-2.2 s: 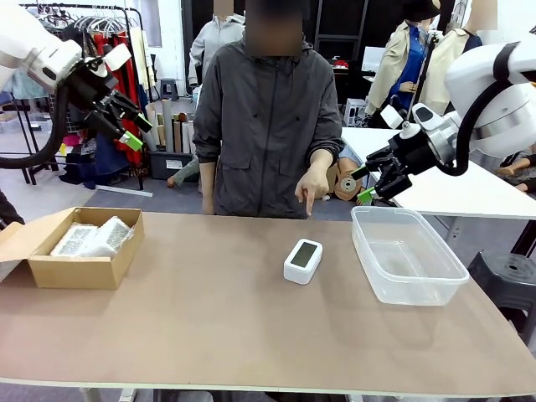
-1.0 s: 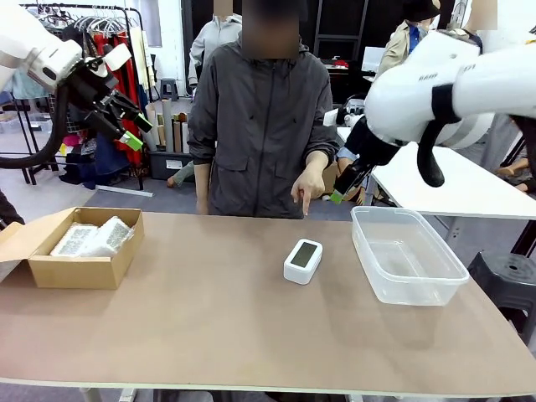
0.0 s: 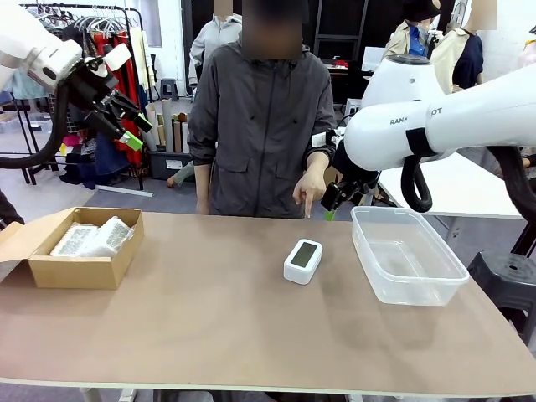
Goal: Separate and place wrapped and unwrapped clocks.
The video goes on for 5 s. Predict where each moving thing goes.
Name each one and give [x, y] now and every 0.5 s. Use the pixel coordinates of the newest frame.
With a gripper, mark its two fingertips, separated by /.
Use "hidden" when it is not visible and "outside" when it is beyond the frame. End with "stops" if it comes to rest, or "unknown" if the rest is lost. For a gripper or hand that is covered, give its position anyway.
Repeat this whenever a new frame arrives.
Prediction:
robot's right gripper: [355, 204]/[329, 217] [356, 225]/[325, 235] [334, 248]/[298, 256] [325, 248]/[289, 240] [334, 249]/[300, 240] [334, 249]/[300, 240] [329, 255]/[296, 246] [319, 255]/[288, 243] [318, 260]/[289, 249] [320, 266]/[291, 256] [318, 269]/[292, 260]

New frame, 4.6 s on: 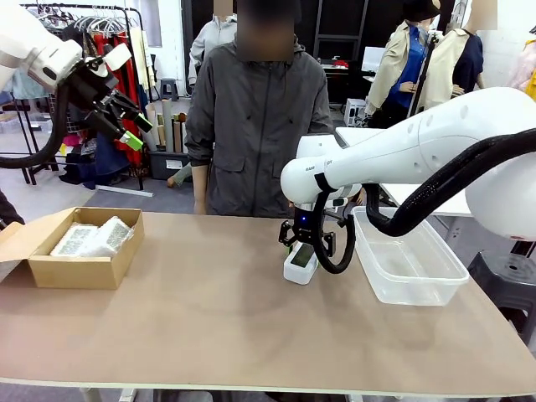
white digital clock: [303, 261] [302, 261] [305, 259] [314, 248] [325, 229] [330, 205] [332, 183] [332, 178] [331, 178] [332, 179] [339, 175]
robot's right gripper: [320, 268]/[291, 258] [317, 270]/[292, 261] [317, 268]/[293, 261] [331, 254]/[304, 252] [339, 233]/[310, 235] [344, 205]/[314, 212] [345, 179]/[315, 185] [345, 176]/[314, 181] [344, 177]/[313, 181] [344, 177]/[313, 181] [350, 172]/[321, 178]

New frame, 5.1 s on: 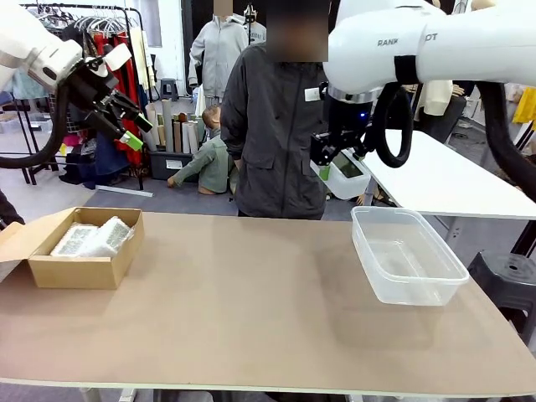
white digital clock: [341, 173] [361, 182] [389, 205] [398, 215] [390, 211] [387, 201] [395, 215] [398, 233] [396, 243] [399, 250] [401, 255]
robot's right gripper: [354, 170]/[326, 177] [374, 182]/[351, 190] [403, 207]/[380, 214] [410, 216]/[385, 221] [404, 214]/[380, 219] [396, 202]/[373, 204] [407, 218]/[384, 220] [409, 235]/[386, 236] [404, 248]/[381, 248] [409, 252]/[385, 253] [412, 256]/[387, 256]

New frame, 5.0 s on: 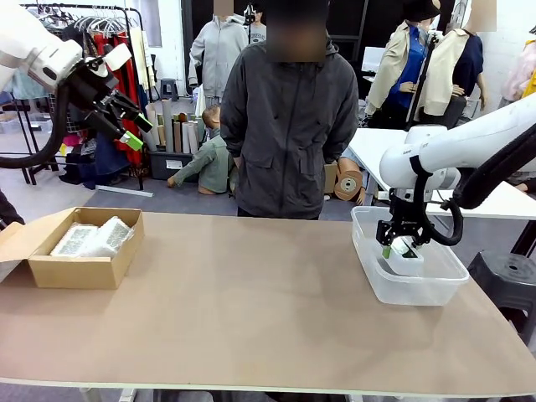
robot's right gripper: [412, 256]/[387, 256] [413, 258]/[388, 258] [416, 258]/[387, 257] [417, 257]/[387, 256] [421, 246]/[390, 246] [424, 240]/[393, 240] [424, 242]/[393, 242] [421, 231]/[393, 234] [408, 196]/[390, 206] [380, 171]/[373, 186] [355, 155]/[353, 172]

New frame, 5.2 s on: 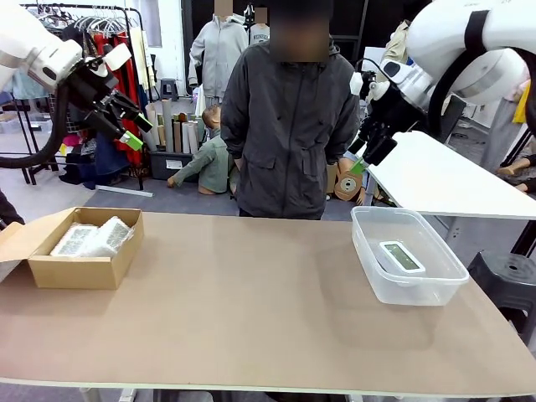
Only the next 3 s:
robot's right gripper: [352, 153]/[354, 171] [352, 153]/[354, 171] [345, 146]/[349, 161] [357, 140]/[362, 155] stops

